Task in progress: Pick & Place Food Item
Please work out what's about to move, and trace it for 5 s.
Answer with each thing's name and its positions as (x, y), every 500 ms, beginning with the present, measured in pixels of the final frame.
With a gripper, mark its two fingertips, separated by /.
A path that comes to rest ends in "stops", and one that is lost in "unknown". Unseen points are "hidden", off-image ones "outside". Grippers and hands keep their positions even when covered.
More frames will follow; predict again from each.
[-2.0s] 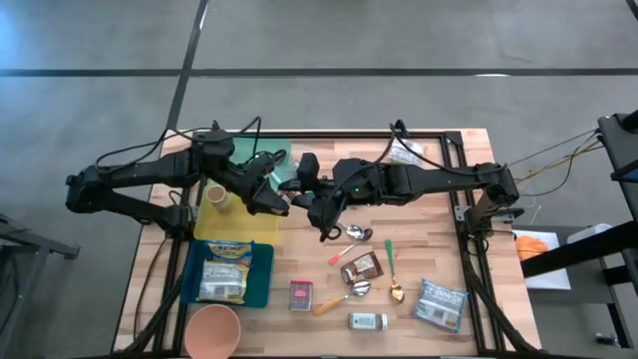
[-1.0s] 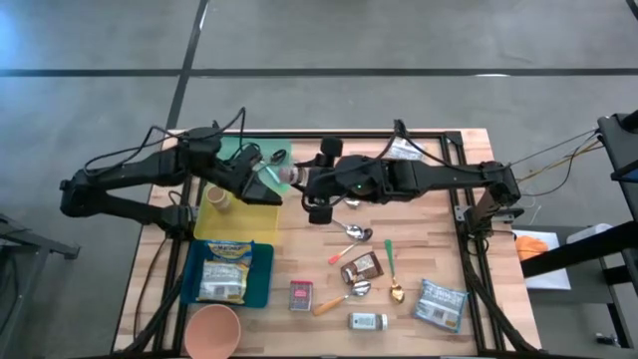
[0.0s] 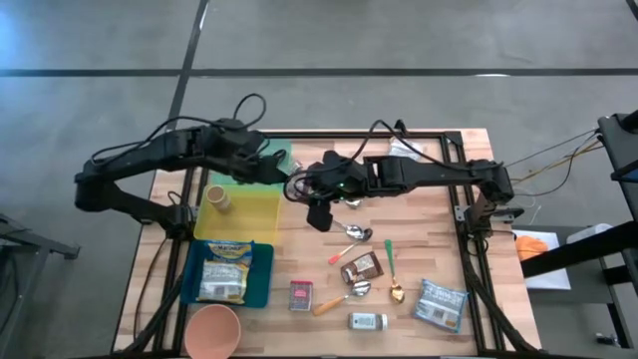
robot's left gripper: (279, 178)/(291, 179) (287, 186)/(299, 187) (294, 186)/(305, 187) (296, 188)/(303, 189) (294, 192)/(305, 192) (296, 192)/(302, 192) (290, 191)/(296, 192) (249, 188)/(260, 191) (246, 200)/(257, 203) (242, 202)/(253, 205) (259, 198)/(269, 201)
robot's right gripper: (299, 200)/(303, 187) (297, 201)/(301, 188) (294, 198)/(298, 185) (294, 197)/(298, 185) (294, 195)/(298, 182) (294, 197)/(298, 184) (294, 203)/(300, 180) (300, 206)/(308, 182) (306, 211)/(315, 187) stops

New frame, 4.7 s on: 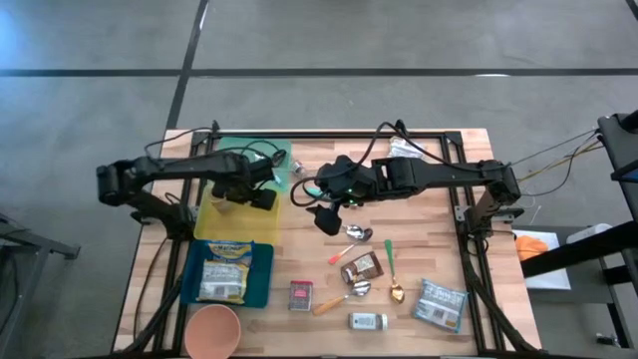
robot's left gripper: (245, 202)/(256, 205) (260, 199)/(270, 203) (263, 203)/(273, 207) (261, 207)/(271, 211) (257, 207)/(275, 214) (259, 200)/(277, 208) (263, 185)/(280, 192) (270, 180)/(285, 189) (271, 184)/(284, 195) stops
robot's right gripper: (308, 210)/(317, 186) (308, 211)/(318, 188) (309, 211)/(318, 188) (309, 210)/(318, 187) (309, 210)/(318, 187) (312, 207)/(322, 184) (338, 197)/(354, 178) (364, 175)/(378, 159) (393, 159)/(406, 152) (407, 166)/(420, 161) (406, 172)/(418, 167)

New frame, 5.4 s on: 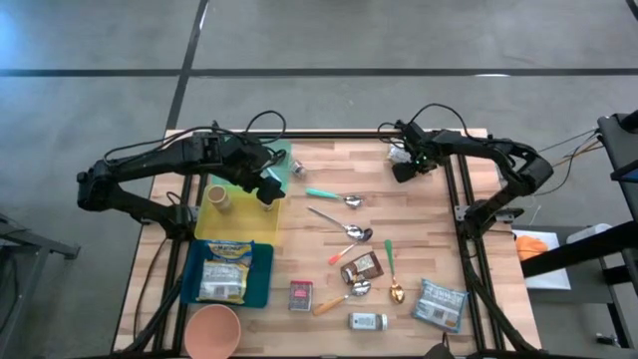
yellow ramen packet: (405, 158) (402, 162) (399, 166) (388, 172) (363, 179) (365, 201) (359, 212) (350, 221) stops
robot's left gripper: (271, 186)/(284, 195) (271, 186)/(285, 195) (274, 184)/(287, 194) (302, 167)/(308, 184) (313, 163)/(318, 187) (326, 180)/(325, 203) (337, 188)/(335, 210) (337, 192)/(330, 215) (334, 206)/(322, 224) (330, 212)/(325, 219) (328, 215)/(327, 217)
robot's right gripper: (408, 175)/(417, 172) (411, 173)/(411, 173) (398, 170)/(398, 170) (387, 168)/(387, 168) (369, 182)/(369, 182) (370, 201)/(370, 201) (365, 214)/(365, 214) (353, 226)/(353, 226) (354, 224)/(354, 224) stops

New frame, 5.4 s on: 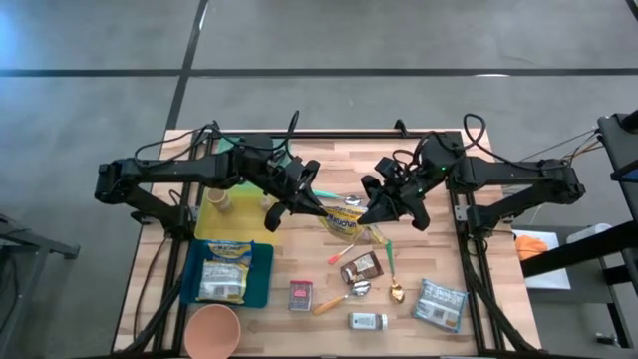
yellow ramen packet: (351, 225) (339, 224) (324, 223) (292, 230) (253, 242) (247, 227) (252, 238) (258, 255) (260, 267) (261, 273) (262, 275)
robot's left gripper: (327, 215)/(327, 215) (319, 215)/(319, 215) (305, 221)/(305, 221) (279, 225)/(279, 225) (243, 237)/(243, 237) (241, 221)/(241, 221) (247, 238)/(247, 238) (253, 255)/(253, 255) (257, 266)/(257, 266) (263, 284)/(263, 284) (266, 293)/(269, 294)
robot's right gripper: (358, 223)/(358, 223) (354, 230)/(349, 226) (352, 234)/(341, 223) (347, 230)/(340, 218) (347, 231)/(341, 218) (347, 231)/(341, 219) (345, 227)/(340, 215) (344, 227)/(340, 215) (344, 226)/(341, 217) (344, 226)/(341, 217) (353, 237)/(348, 227)

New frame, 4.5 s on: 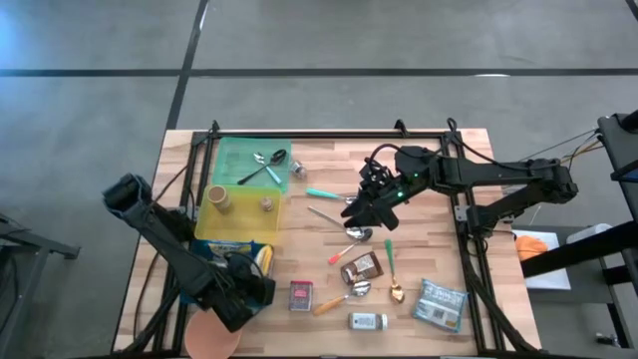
large steel spoon: (338, 223) (338, 223) (338, 223) (338, 223) (338, 223) (338, 223) (338, 223) (338, 223) (338, 223) (341, 220) (345, 211)
robot's left gripper: (263, 284)/(263, 284) (266, 293)/(269, 294) (257, 286)/(267, 288) (269, 249)/(277, 256) (307, 197)/(310, 209) (298, 196)/(302, 207) (283, 190)/(287, 200) (277, 195)/(281, 205) stops
robot's right gripper: (344, 226)/(341, 217) (353, 237)/(348, 227) (354, 227)/(355, 214) (346, 220)/(351, 207) (356, 209)/(361, 197) (358, 212)/(368, 200) (340, 227)/(348, 214) (339, 230)/(343, 222) (339, 229)/(343, 221) (342, 223)/(342, 223) (343, 214)/(343, 214)

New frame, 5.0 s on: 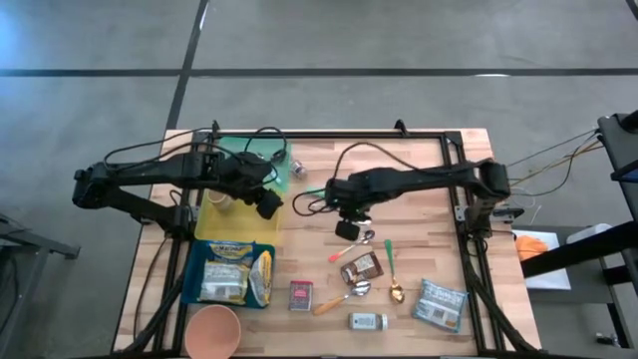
large steel spoon: (345, 211) (347, 199) (346, 197) (342, 197) (338, 195) (336, 193) (328, 187) (301, 172) (262, 161) (252, 162) (254, 162)
robot's left gripper: (275, 197)/(283, 203) (291, 190)/(299, 190) (305, 188)/(313, 186) (311, 188)/(318, 186) (312, 189)/(318, 188) (317, 187)/(317, 187) (311, 182)/(312, 182) (273, 158)/(273, 158) (245, 160)/(246, 160) stops
robot's right gripper: (343, 214)/(343, 214) (344, 198)/(344, 198) (343, 198)/(343, 197) (341, 200)/(341, 200) (337, 196)/(337, 196) (336, 196)/(336, 196) (335, 197)/(337, 190) (334, 198)/(339, 183) stops

